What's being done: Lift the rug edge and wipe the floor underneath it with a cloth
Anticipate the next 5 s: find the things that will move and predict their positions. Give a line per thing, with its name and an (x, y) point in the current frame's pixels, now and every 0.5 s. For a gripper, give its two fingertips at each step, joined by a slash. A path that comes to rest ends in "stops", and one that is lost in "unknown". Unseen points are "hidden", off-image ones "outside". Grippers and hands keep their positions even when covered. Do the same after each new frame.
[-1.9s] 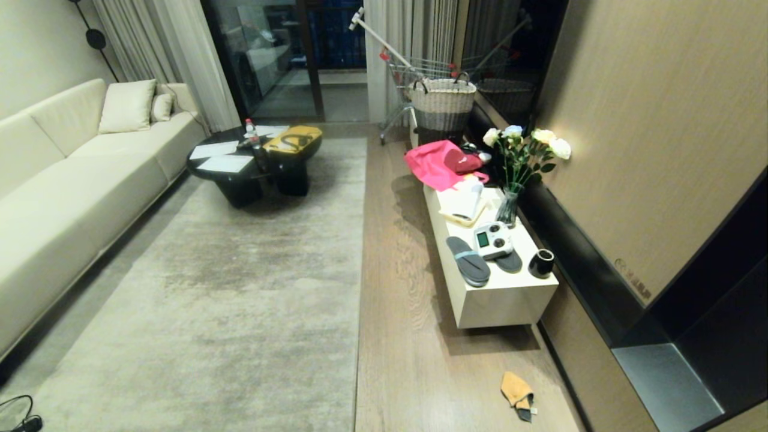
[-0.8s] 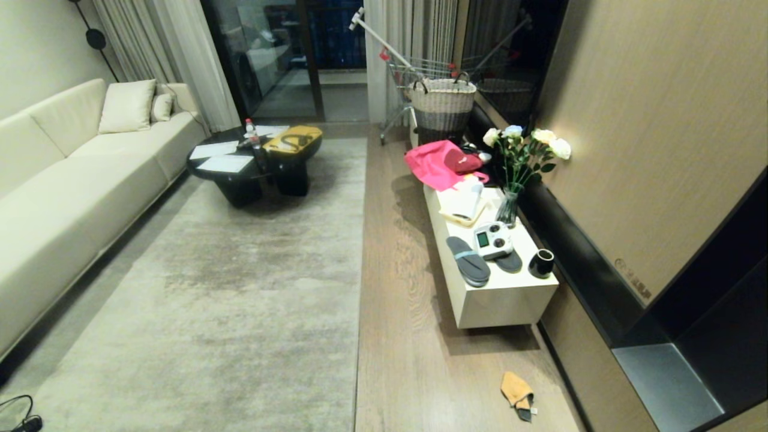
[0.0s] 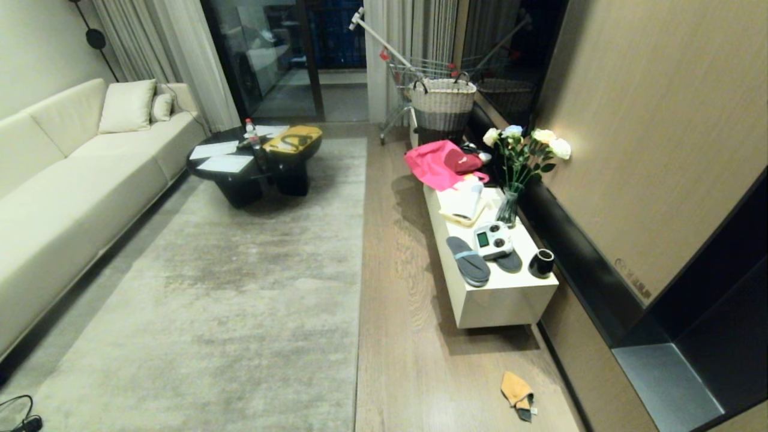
orange and gray cloth: (518, 395) (518, 395) (520, 392) (521, 390) (523, 386) (527, 381) (533, 373) (539, 363) (545, 355) stops

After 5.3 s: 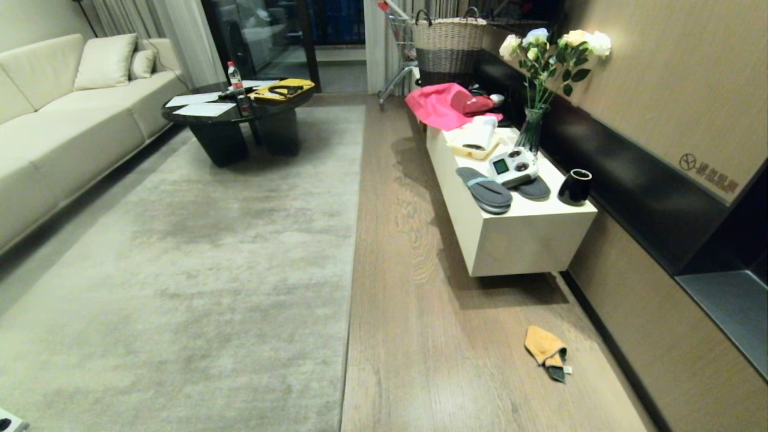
orange and gray cloth: (547, 352) (548, 349) (548, 349) (549, 343) (551, 329) (555, 310) (559, 292) (566, 275) (574, 257) (584, 240) (599, 222)

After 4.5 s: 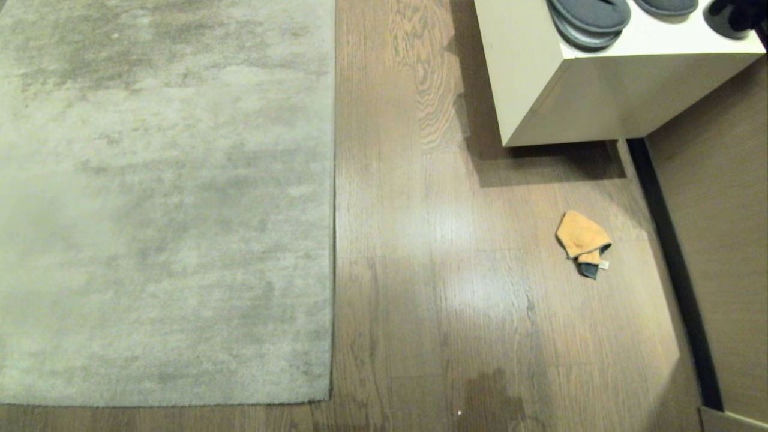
orange and gray cloth: (583, 241) (597, 223) (613, 206) (634, 187) (662, 167) (694, 147) (700, 144) stops

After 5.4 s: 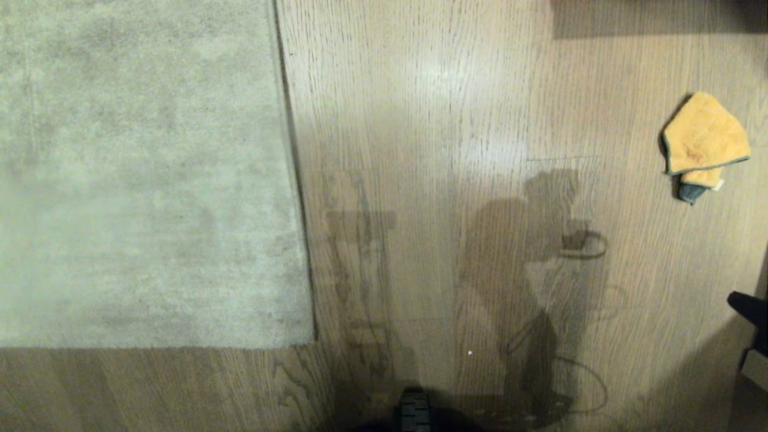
robot's right gripper: (727, 300)/(729, 300) (702, 263)/(724, 261) (718, 205)/outside (708, 165)/outside (718, 143)/outside (712, 136)/outside (706, 146)/(763, 176) (690, 142)/(740, 175) (684, 127)/(729, 159) (688, 136)/(729, 173) (700, 150)/(732, 178)

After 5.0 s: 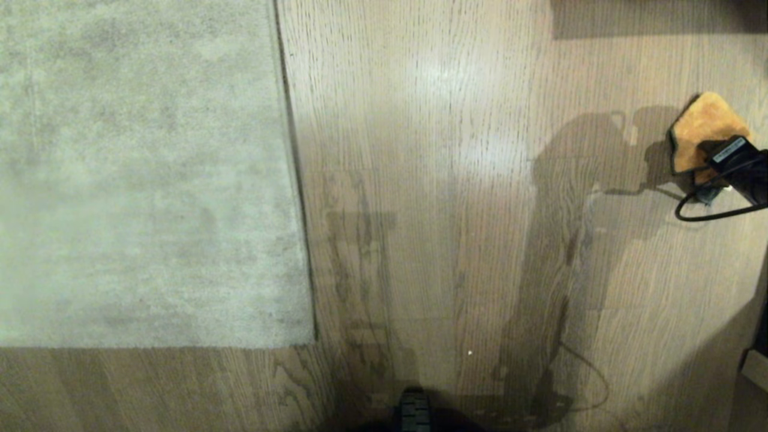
orange and gray cloth: (709, 143) (714, 145) (727, 141) (749, 127) (759, 136) (755, 199) (752, 276) (748, 352) (747, 399) stops
robot's right gripper: (700, 150)/(732, 178) (717, 161)/(719, 163) (732, 160)/(734, 162) outside outside outside outside outside outside stops

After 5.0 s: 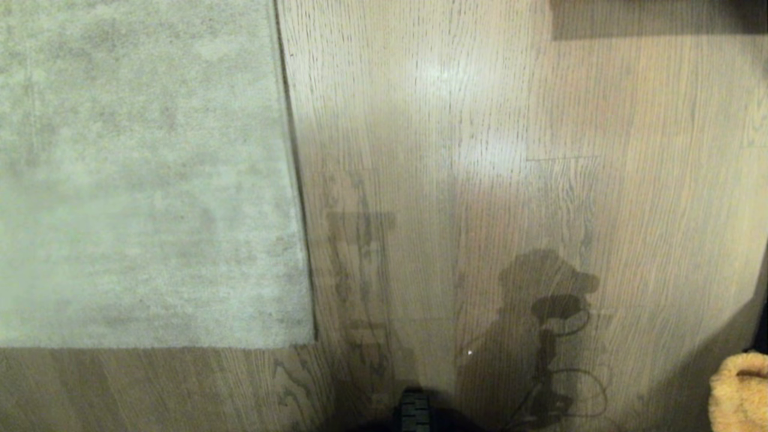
robot's left gripper: outside outside outside outside outside (62, 409)/(64, 410) (212, 352)/(214, 353) (295, 320)/(301, 323) (287, 280)/(326, 298) (268, 251)/(315, 278) (273, 237)/(320, 264)

